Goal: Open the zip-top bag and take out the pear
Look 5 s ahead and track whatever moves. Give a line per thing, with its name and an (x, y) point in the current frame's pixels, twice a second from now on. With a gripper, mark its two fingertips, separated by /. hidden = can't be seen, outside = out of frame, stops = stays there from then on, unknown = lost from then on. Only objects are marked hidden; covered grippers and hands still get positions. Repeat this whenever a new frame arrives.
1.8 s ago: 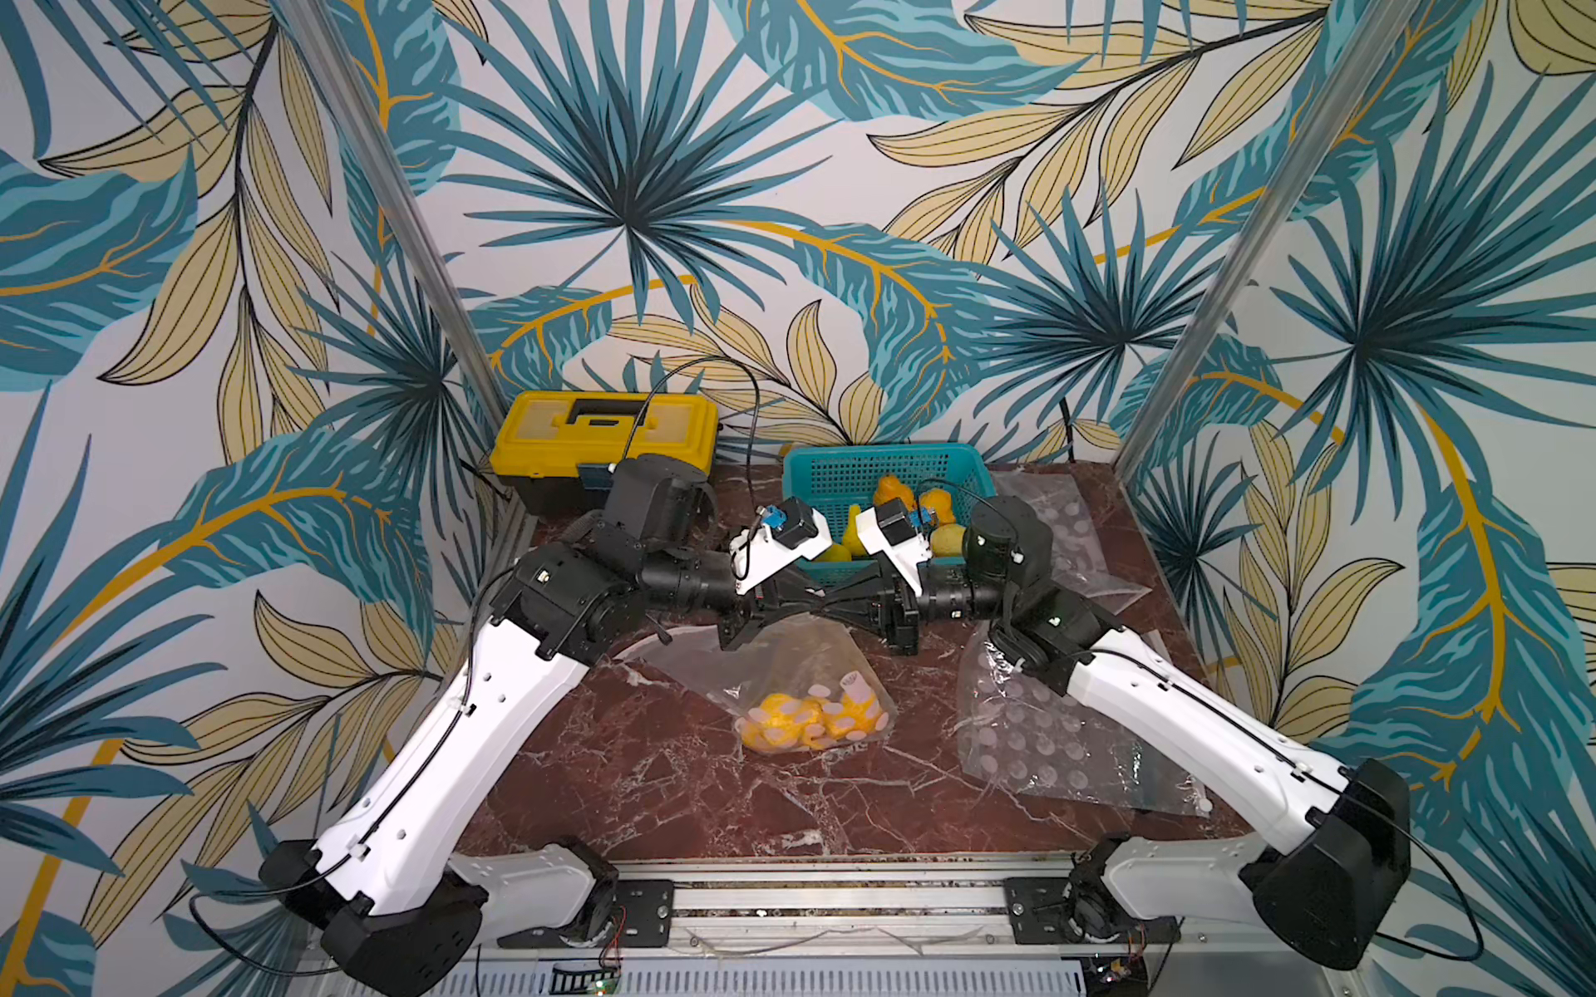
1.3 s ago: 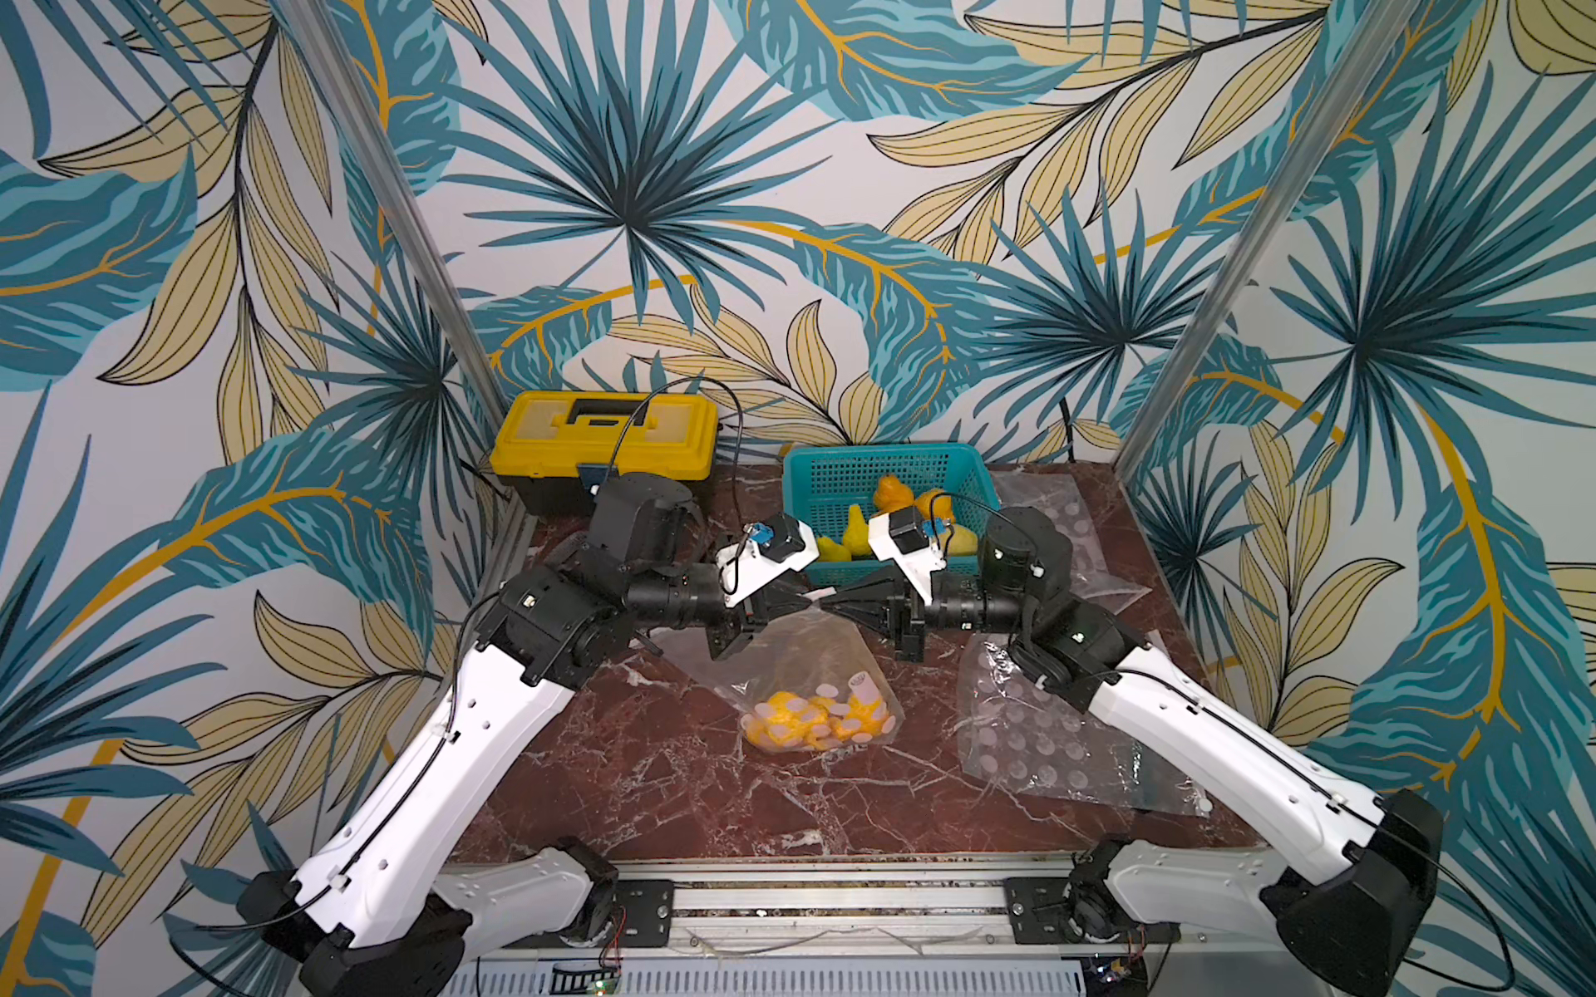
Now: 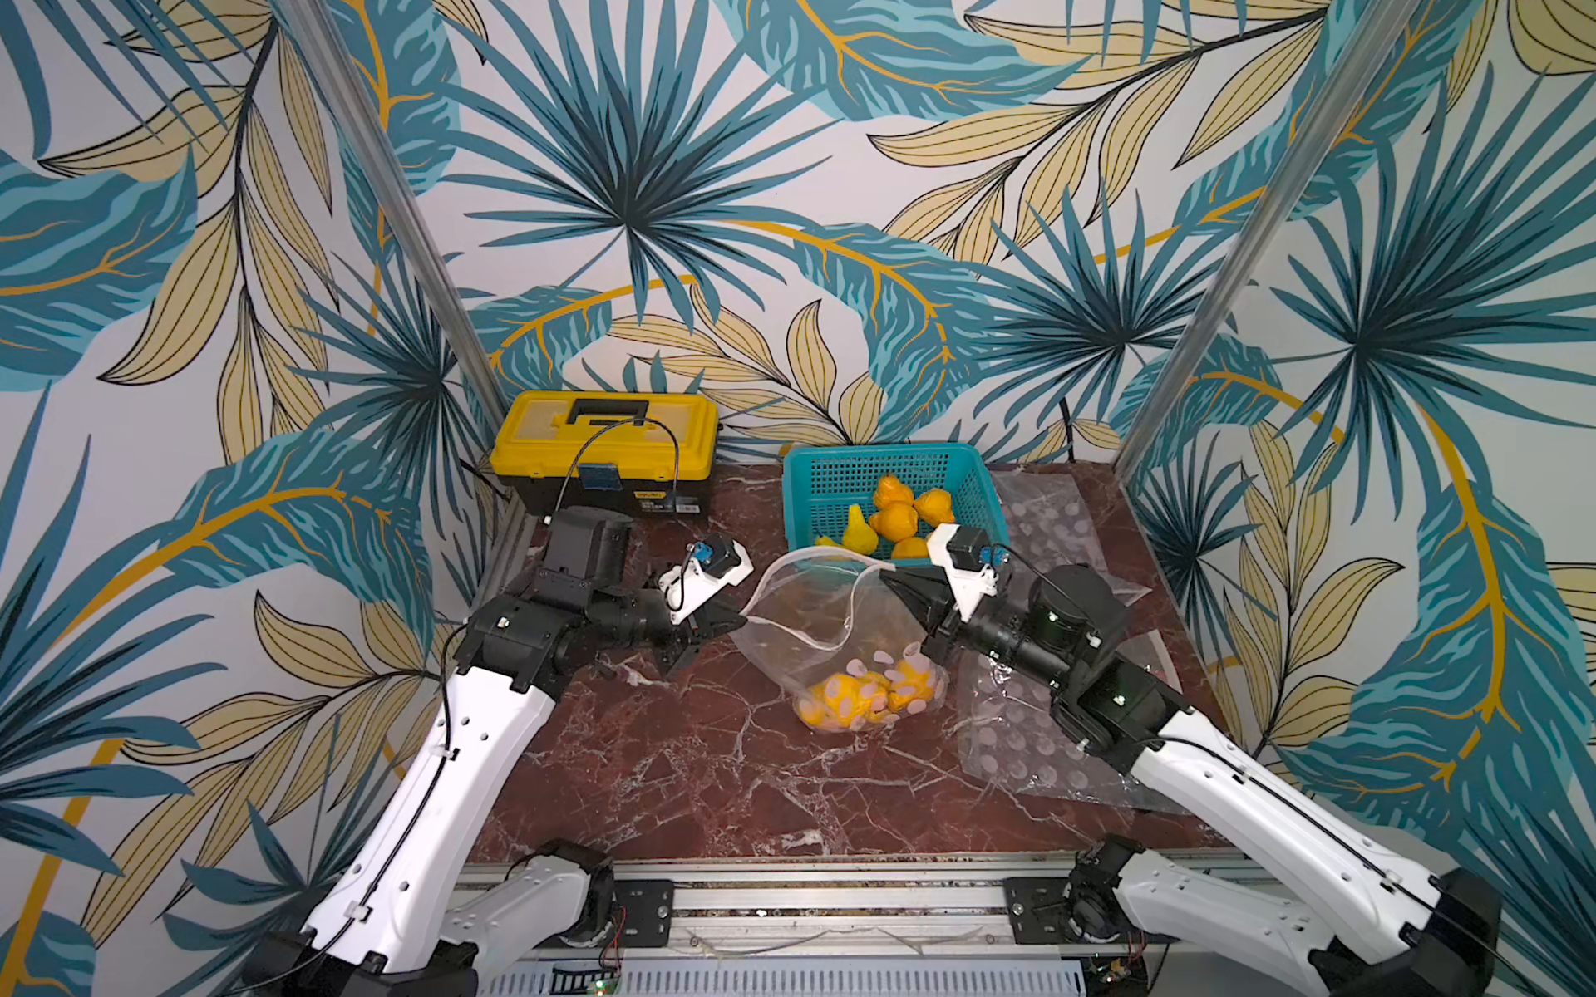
clear dotted zip-top bag: (840, 638) (818, 658) (815, 665) (815, 665) (700, 603) (687, 601) (740, 642) (767, 653) stops
orange-yellow pear: (870, 685) (858, 688) (858, 690) (855, 698) (722, 623) (698, 589) (691, 639) (727, 648) (718, 654) (720, 656) hidden
orange-yellow pear: (913, 683) (903, 690) (900, 698) (900, 705) (755, 625) (673, 616) hidden hidden hidden hidden hidden
orange-yellow pear: (843, 698) (833, 705) (830, 705) (823, 705) (701, 646) (636, 617) (673, 643) hidden hidden hidden hidden
orange-yellow pear: (818, 710) (815, 715) (818, 720) (815, 725) (684, 652) (625, 637) (655, 656) (714, 662) (700, 669) (698, 672) hidden
robot's left gripper: (744, 617)/(745, 621) (745, 588)/(761, 623) (765, 585)/(772, 610) (763, 604)/(763, 604) (675, 527)/(675, 527) (701, 565)/(701, 565) (787, 625)/(787, 625) (832, 626)/(832, 626) (802, 619)/(802, 619) (802, 622)/(802, 622) (822, 626)/(822, 626)
robot's right gripper: (881, 574)/(881, 574) (837, 606)/(837, 605) (840, 614)/(840, 614) (843, 613)/(848, 592) (851, 593)/(869, 559) (852, 583)/(874, 565) (838, 607)/(862, 614) (809, 634)/(828, 647) (844, 674)/(863, 681) (866, 646)/(891, 654) (823, 629)/(833, 634)

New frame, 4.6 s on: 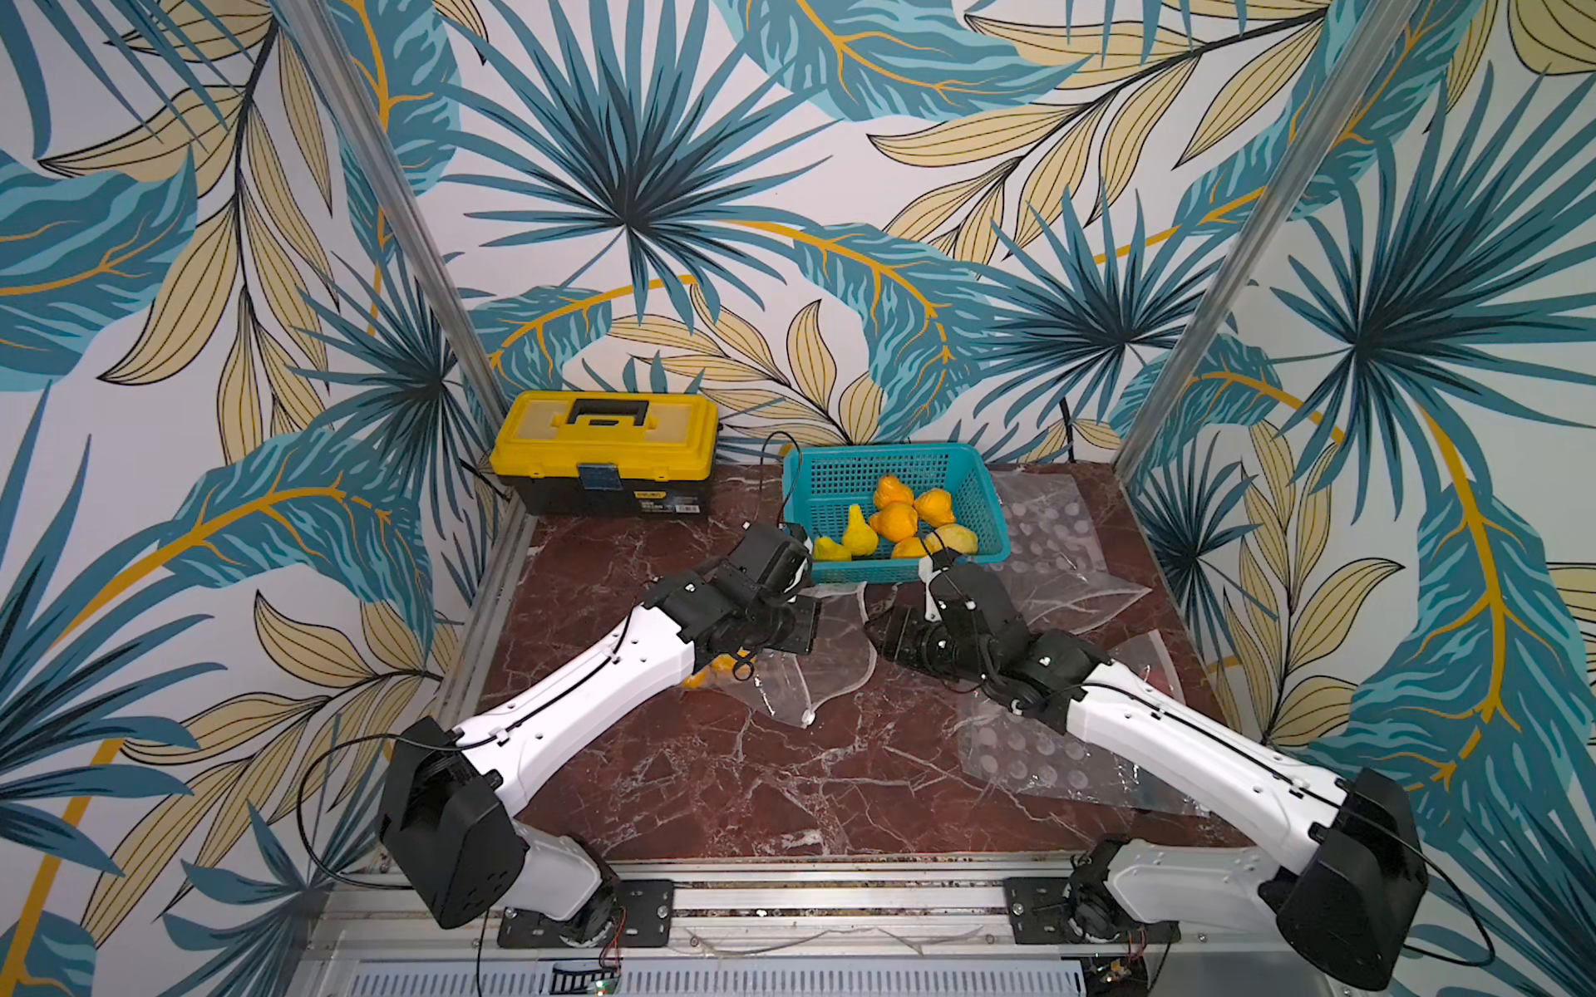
clear dotted zip-top bag: (781, 653) (773, 657) (765, 661) (758, 661) (751, 657) (740, 660) (735, 657) (739, 663) (745, 669) (758, 672) (800, 658)
orange-yellow pear: (721, 656) hidden hidden hidden (724, 657) (720, 652) (733, 660) (758, 678) (774, 689) (804, 677) (859, 640)
orange-yellow pear: hidden hidden hidden hidden (719, 597) (711, 591) (713, 591) (724, 603) (731, 611) (732, 614) (768, 605)
orange-yellow pear: hidden hidden hidden hidden (697, 633) (691, 631) hidden hidden hidden hidden (768, 623)
orange-yellow pear: (698, 673) hidden hidden hidden (673, 671) (661, 665) (661, 665) (668, 674) (673, 680) (678, 683) (714, 681)
robot's left gripper: (807, 625)/(807, 625) (825, 628)/(825, 628) (818, 623)/(818, 623) (747, 606)/(774, 608) (705, 644)/(719, 642) (687, 643)/(706, 640) (698, 639)/(714, 636) (741, 668)/(746, 667) (747, 678)/(750, 678) (748, 678)/(751, 677) (763, 668)/(765, 667)
robot's right gripper: (866, 628)/(891, 636) (815, 629)/(823, 634) (795, 633)/(802, 638) (794, 639)/(802, 645) (790, 642)/(800, 649) (786, 647)/(798, 654) (784, 647)/(800, 655) (770, 654)/(796, 662) (756, 680)/(793, 682) (779, 689)/(812, 689) (850, 638)/(882, 641)

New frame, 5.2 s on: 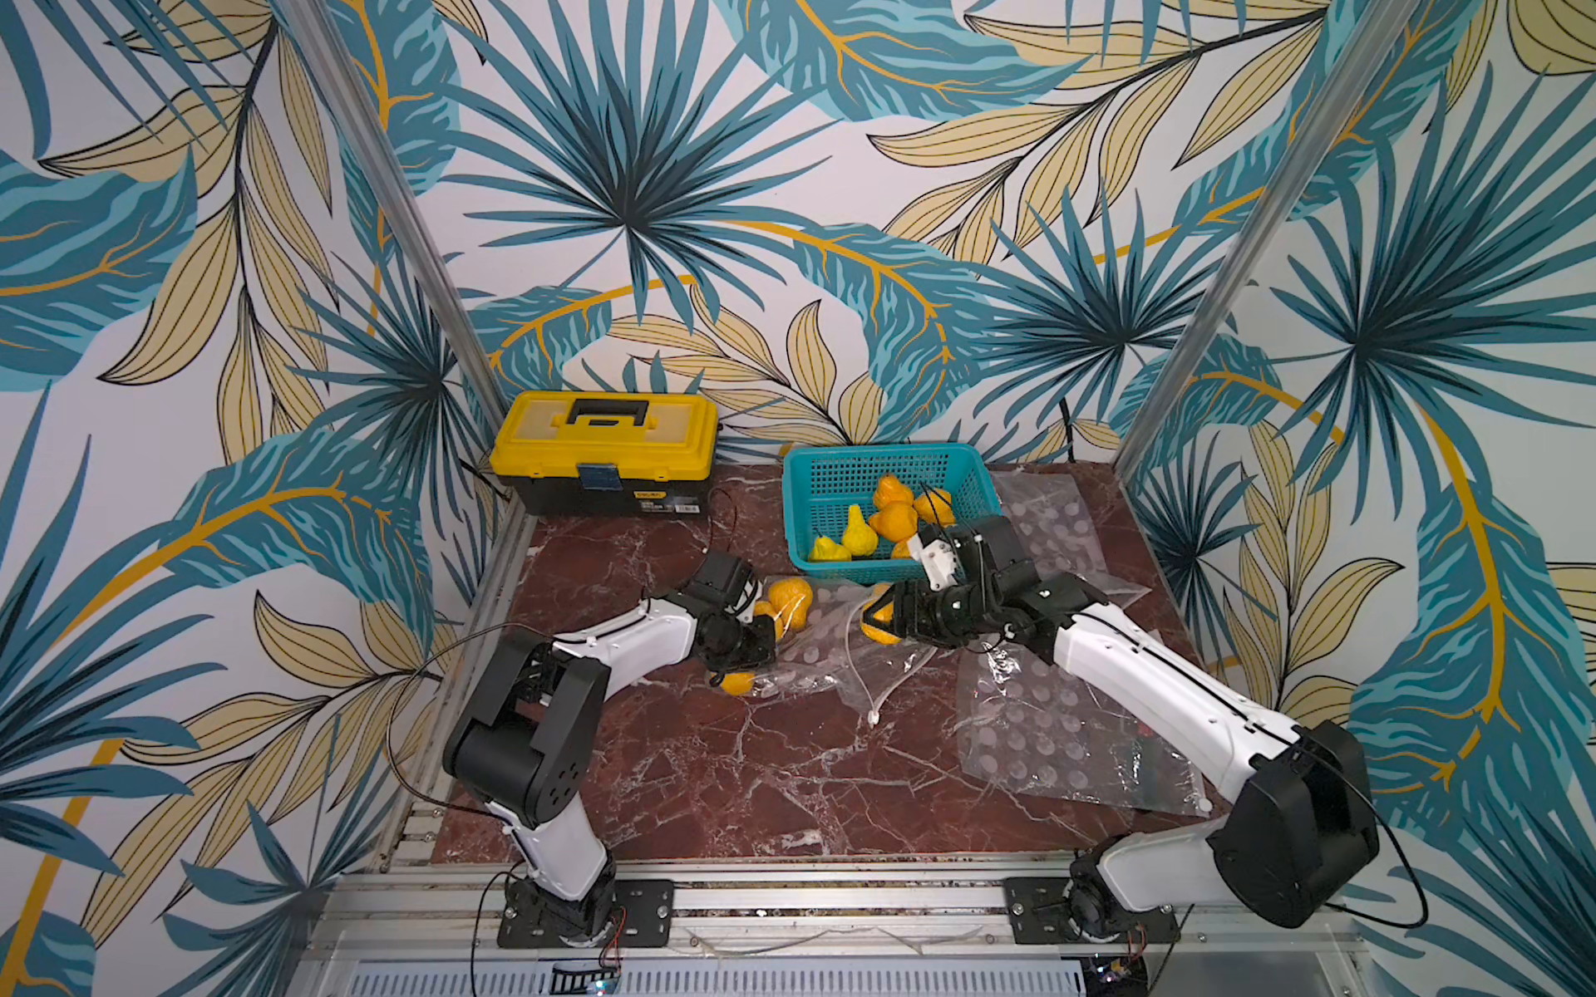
clear dotted zip-top bag: (823, 648) (822, 654) (821, 661) (815, 673) (803, 690) (801, 690) (801, 690) (801, 690) (801, 690) (790, 668) (784, 669)
orange-yellow pear: (883, 621) (885, 606) (888, 591) (925, 518) (940, 506) stops
orange-yellow pear: (790, 598) (783, 602) (775, 606) (758, 608) (751, 618) (751, 620) (751, 621) (751, 621) (751, 631) (763, 623) (779, 648)
orange-yellow pear: (768, 623) (764, 626) (761, 628) (743, 633) (728, 641) (723, 644) (721, 643) (721, 641) (718, 651) (723, 631) (733, 647)
orange-yellow pear: (736, 678) (728, 679) (721, 680) (711, 685) (696, 688) (696, 690) (696, 690) (696, 690) (698, 695) (698, 675) (702, 683)
robot's left gripper: (769, 660)/(771, 659) (759, 666)/(762, 665) (758, 666)/(761, 666) (750, 680)/(753, 679) (735, 689)/(747, 686) (715, 648)/(736, 641) (709, 609)/(738, 602) (720, 599)/(750, 592) (727, 607)/(737, 604) (731, 578)/(731, 578) (710, 596)/(710, 596)
robot's right gripper: (868, 617)/(896, 624) (846, 627)/(864, 637) (879, 593)/(890, 604) (907, 522)/(930, 532) (933, 511)/(964, 518) (921, 521)/(956, 526) (944, 500)/(992, 502) (928, 575)/(977, 577) (880, 638)/(910, 651) (878, 636)/(878, 636) (883, 638)/(883, 638)

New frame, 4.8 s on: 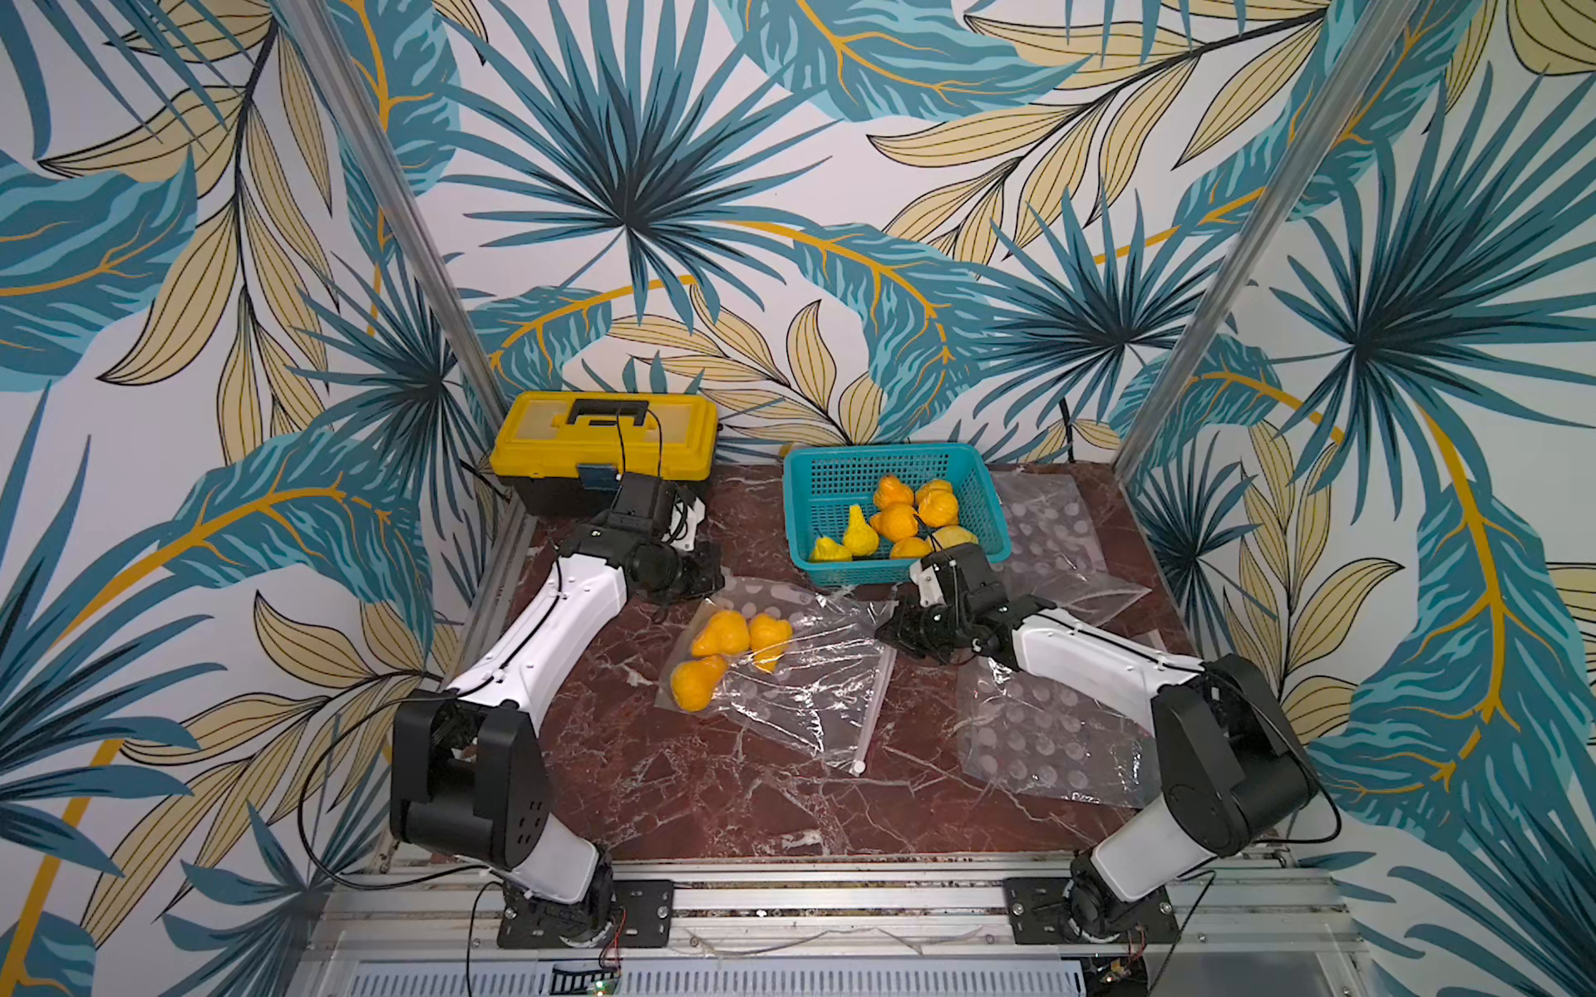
orange-yellow pear: (768, 638) (795, 663) (795, 670) (790, 667) (790, 664) (792, 667) (793, 672) (795, 681) (833, 684) (884, 646) (909, 566)
orange-yellow pear: (723, 636) (748, 663) (743, 668) (743, 668) (746, 661) (750, 656) (751, 661) stops
orange-yellow pear: (696, 683) (711, 683) (708, 690) (708, 692) (708, 691) (710, 698) (713, 705) stops
robot's left gripper: (722, 582)/(722, 582) (713, 584)/(713, 584) (687, 608)/(702, 603) (682, 606)/(709, 600) (694, 673)/(712, 668) (712, 669)/(719, 668) (717, 674)/(720, 673) stops
robot's right gripper: (877, 634)/(878, 634) (888, 639)/(889, 639) (871, 632)/(878, 636) (887, 625)/(912, 634) (887, 665)/(894, 667) (831, 660)/(841, 664) (809, 643)/(823, 648) (779, 664)/(810, 664) (819, 680)/(848, 678) (881, 642)/(912, 643) (895, 532)/(925, 535)

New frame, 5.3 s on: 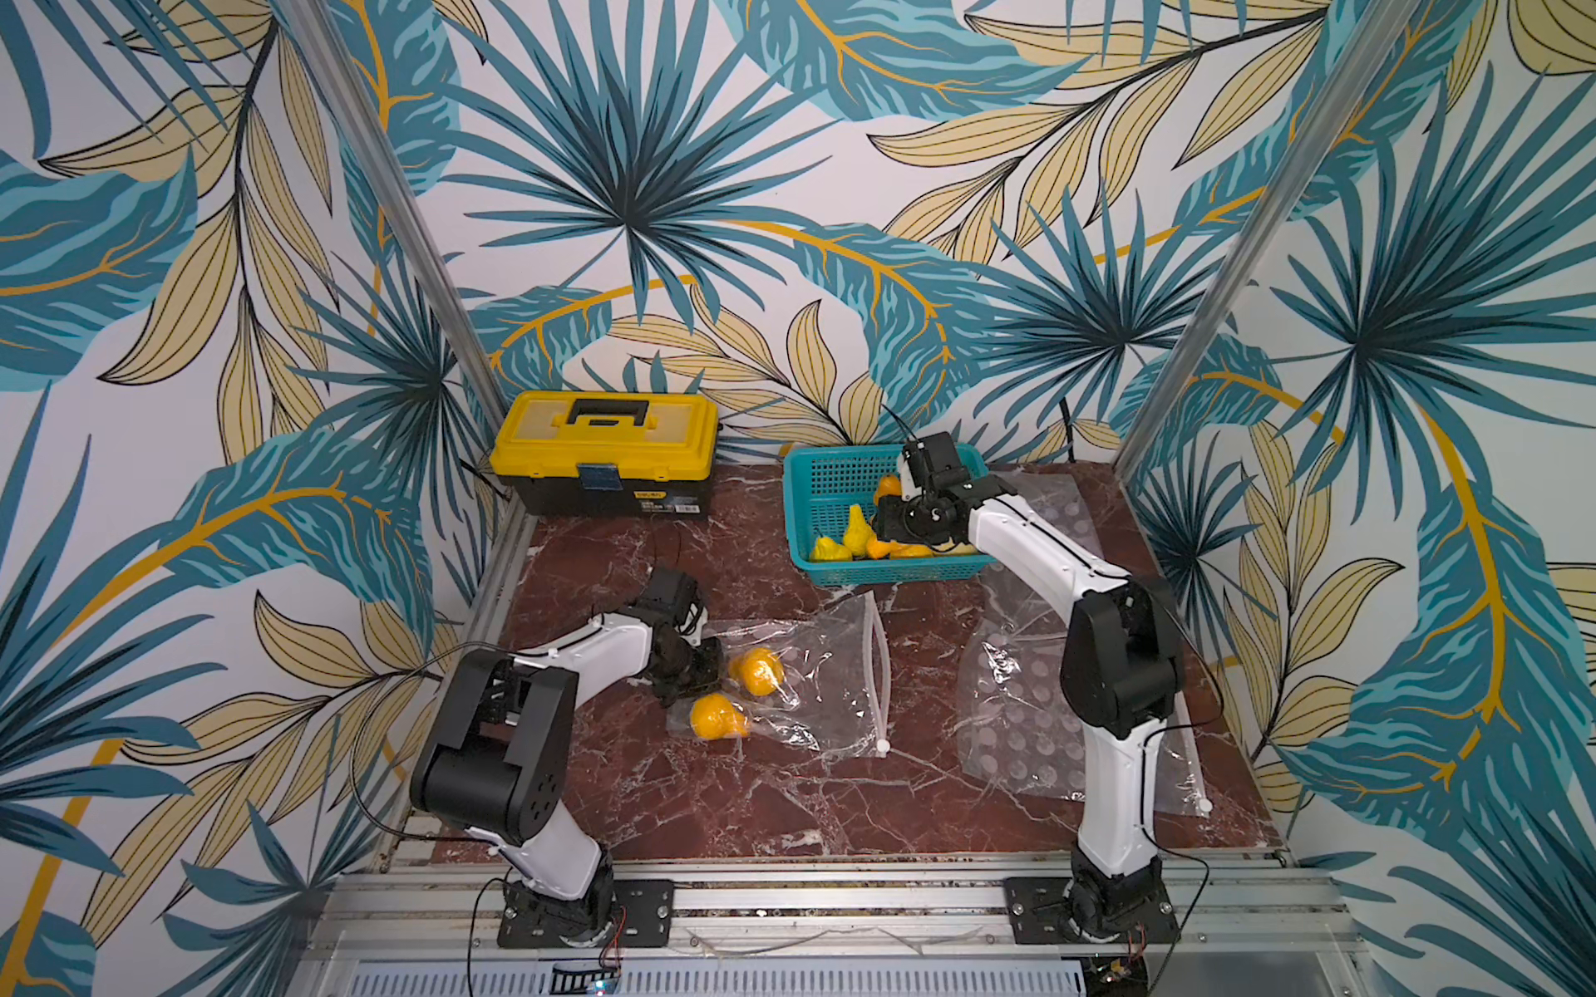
orange-yellow pear: (758, 670) (766, 675) (771, 678) (773, 678) (774, 678) (779, 678) (784, 678) (789, 678) (792, 676) (790, 672) (810, 668)
bright yellow pear: (858, 533) (848, 523) stops
robot's left gripper: (717, 685)/(721, 684) (725, 689)/(729, 688) (729, 691)/(733, 690) (729, 689)/(733, 688) (728, 688)/(734, 687) (725, 688)/(742, 684) (730, 666)/(750, 660) (748, 691)/(767, 687) (759, 691)/(768, 689) stops
robot's right gripper: (876, 525)/(904, 526) (861, 538)/(887, 538) (857, 503)/(893, 501) (893, 511)/(949, 506) (918, 647)/(944, 652) (874, 665)/(879, 667) (861, 673)/(865, 676) (833, 680)/(843, 686) (802, 662)/(823, 664) (780, 666)/(813, 660) (783, 671)/(813, 664)

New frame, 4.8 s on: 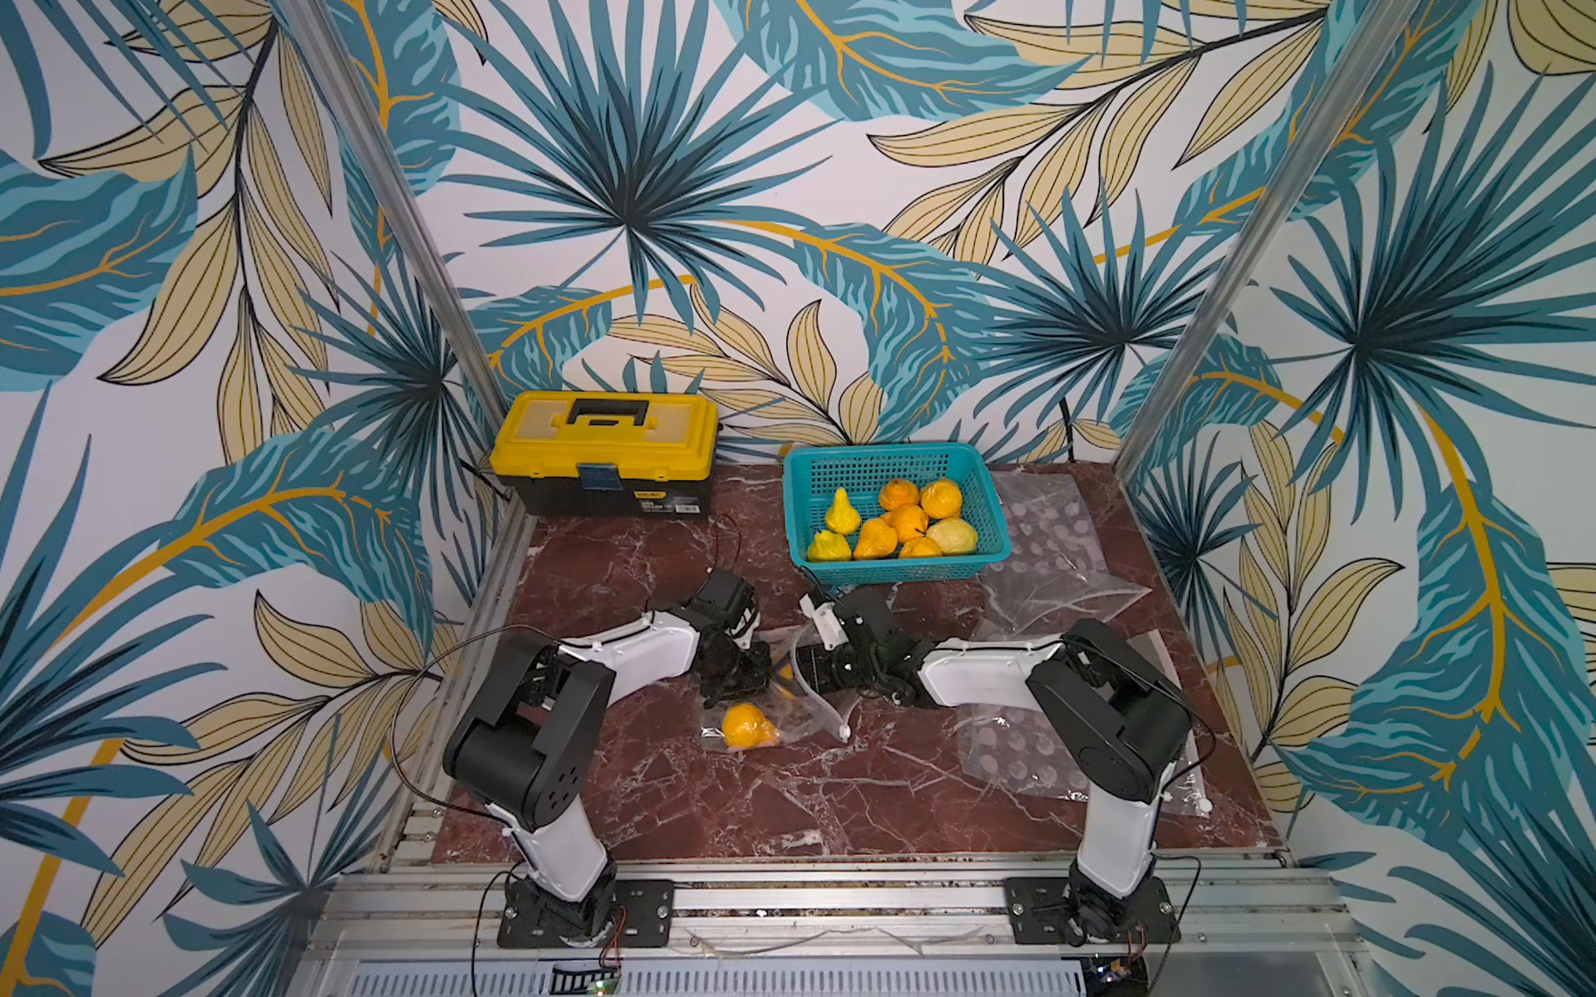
clear dotted zip-top bag: (773, 685) (783, 685) (796, 684) (803, 683) (801, 685) (802, 688) (805, 690) (806, 690) (807, 684) stops
orange-yellow pear: (793, 668) (835, 668) (896, 655) (943, 601) (921, 553) (902, 535) (892, 537) stops
robot's left gripper: (763, 690)/(771, 689) (763, 690)/(772, 689) (757, 687)/(765, 685) (753, 687)/(762, 686) (753, 649)/(772, 645) (719, 639)/(742, 634) (682, 698)/(717, 686) (683, 734)/(717, 717) (707, 732)/(715, 728) (715, 730)/(715, 730) (721, 702)/(721, 702)
robot's right gripper: (774, 674)/(808, 666) (811, 676)/(843, 669) (879, 675)/(913, 670) (930, 606)/(968, 604) (906, 536)/(940, 533) (879, 546)/(909, 542) (868, 541)/(908, 536) (887, 503)/(930, 497) (934, 629)/(958, 630) (911, 683)/(917, 684) (882, 687)/(885, 689)

